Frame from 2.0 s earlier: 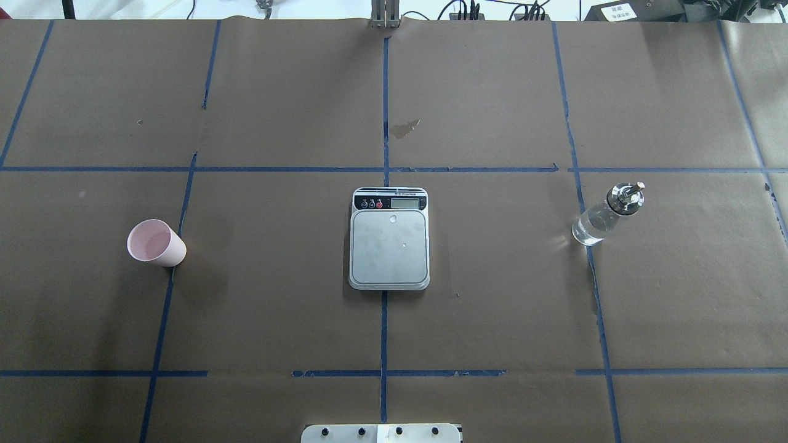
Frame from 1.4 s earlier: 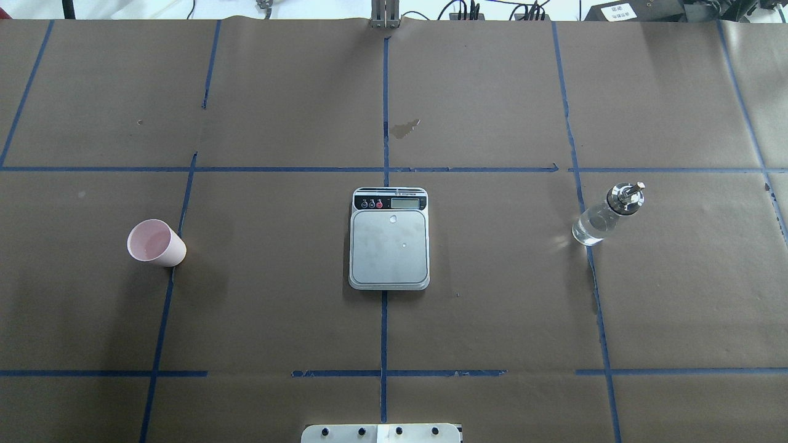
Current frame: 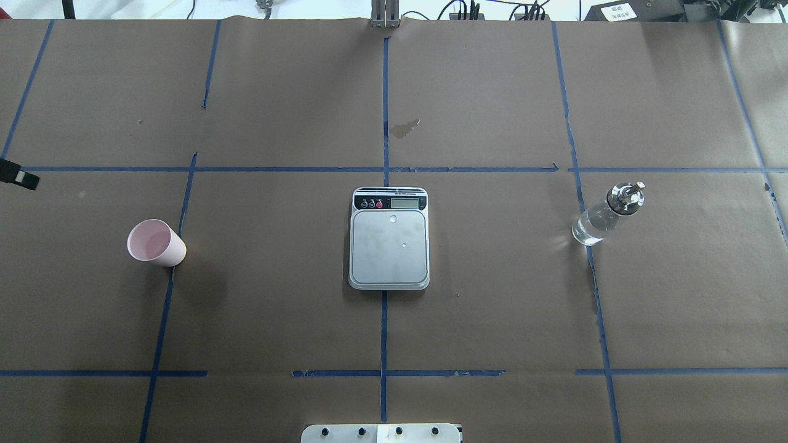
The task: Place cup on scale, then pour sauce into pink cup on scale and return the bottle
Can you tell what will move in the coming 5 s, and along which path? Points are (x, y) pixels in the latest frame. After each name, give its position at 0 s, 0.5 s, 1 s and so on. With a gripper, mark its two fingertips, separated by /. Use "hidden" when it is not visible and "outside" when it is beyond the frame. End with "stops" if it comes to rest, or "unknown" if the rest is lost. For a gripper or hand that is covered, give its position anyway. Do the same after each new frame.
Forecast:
pink cup: (156, 242) (156, 242) (156, 242) (156, 242) (199, 239) (294, 230) (388, 222) (390, 225) stops
robot's left gripper: outside/(37, 185) (69, 218)/(111, 218) (99, 231)/(141, 231) (113, 239)/(148, 240) (149, 242)/(155, 242) (252, 206)/(253, 206) (367, 229)/(368, 228) (380, 240)/(381, 239) (374, 239)/(376, 238) (371, 238)/(379, 235) (345, 240)/(379, 228)
robot's right gripper: outside outside outside outside outside outside outside outside outside outside (756, 222)/(786, 216)

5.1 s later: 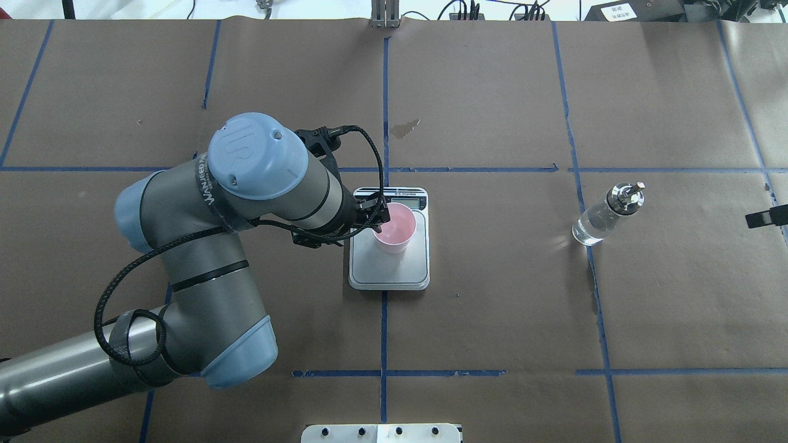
robot's left gripper: (342, 239)/(377, 227) (330, 229)/(368, 217) (283, 189)/(328, 184) (214, 157)/(264, 162) (101, 124)/(151, 142) (34, 103)/(83, 123) (30, 103)/(79, 123) (29, 102)/(79, 121) (24, 104)/(75, 124) (22, 103)/(72, 123) (18, 100)/(69, 119)
robot's right gripper: (747, 223)/(777, 217) (656, 236)/(690, 233) (601, 253)/(640, 247) (588, 251)/(632, 244) (594, 236)/(641, 230) (592, 229)/(639, 225) (591, 225)/(637, 221) (591, 223)/(638, 219) (585, 220)/(632, 216) (585, 216)/(631, 212) (582, 208)/(626, 204)

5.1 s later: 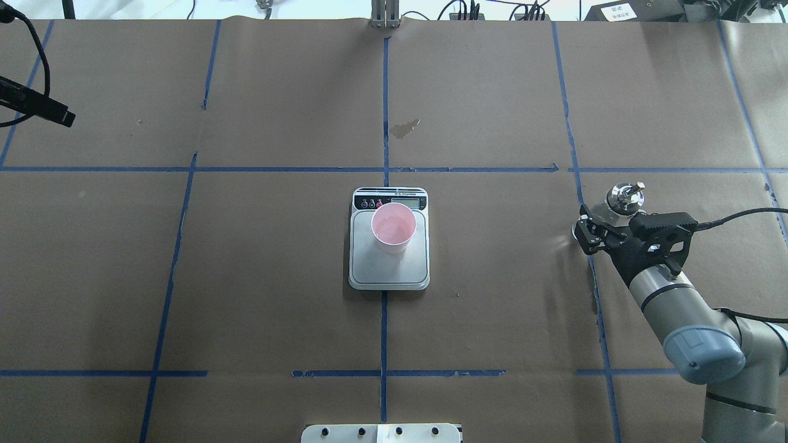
clear glass bottle with metal spout: (608, 214) (600, 201) (576, 177) (518, 171) (493, 178) (488, 178) (487, 176) (486, 174) (481, 170) stops
robot's right gripper: (582, 207)/(624, 203) (583, 190)/(617, 184) (554, 166)/(590, 158) (502, 159)/(540, 150) (473, 170)/(509, 156) (467, 181)/(498, 161) (470, 181)/(488, 155) (472, 178)/(482, 153) (469, 173)/(474, 148) (474, 171)/(470, 148) (472, 169)/(465, 147)

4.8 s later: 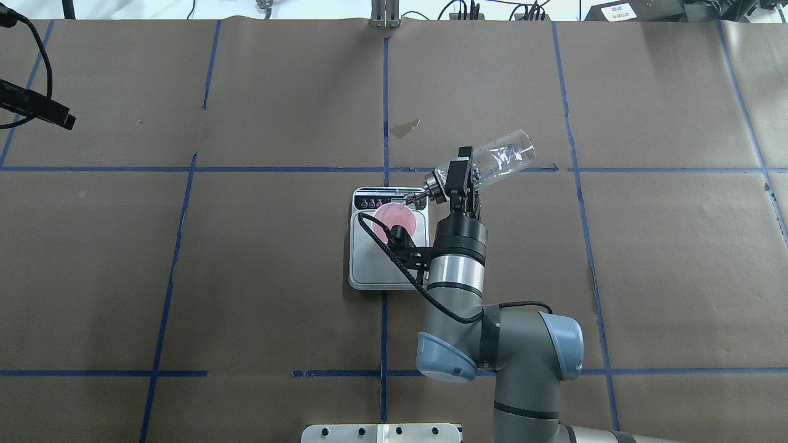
clear glass bottle with metal spout: (479, 166) (478, 165) (480, 166) (486, 174) (495, 189) (504, 204) (535, 210) (564, 212) (586, 213) stops
robot's right gripper: (473, 170)/(467, 147) (473, 168)/(465, 145) (474, 166)/(468, 144) (470, 176)/(478, 154) (449, 187)/(474, 169) (466, 190)/(501, 179) (521, 197)/(557, 195) (550, 199)/(584, 203) (566, 200)/(600, 203) stops

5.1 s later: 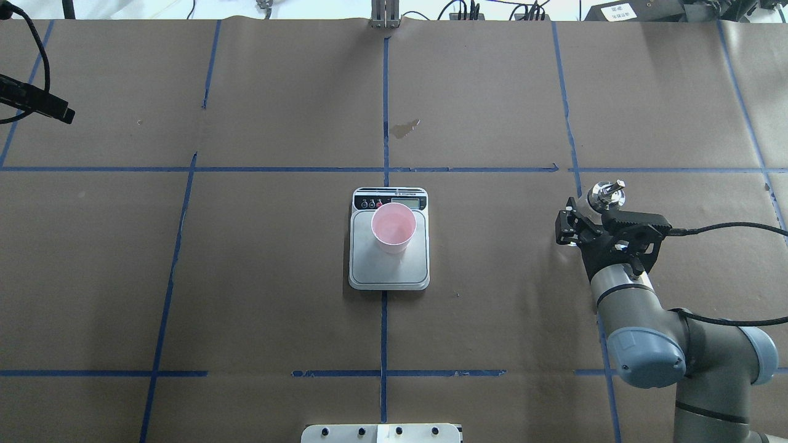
robot's left gripper: (16, 99)/(69, 116) (16, 99)/(68, 116) (16, 99)/(68, 116) (15, 98)/(68, 115) (16, 98)/(69, 115) (17, 97)/(70, 113) (14, 98)/(68, 114) (7, 111)/(60, 126) outside/(40, 147) outside outside
robot's right gripper: (571, 200)/(605, 204) (571, 202)/(605, 206) (571, 204)/(605, 207) (566, 205)/(606, 210) (561, 219)/(610, 223) (568, 244)/(618, 245) (606, 272)/(658, 270) (645, 281)/(698, 276) (692, 254)/(747, 246) (785, 224)/outside outside

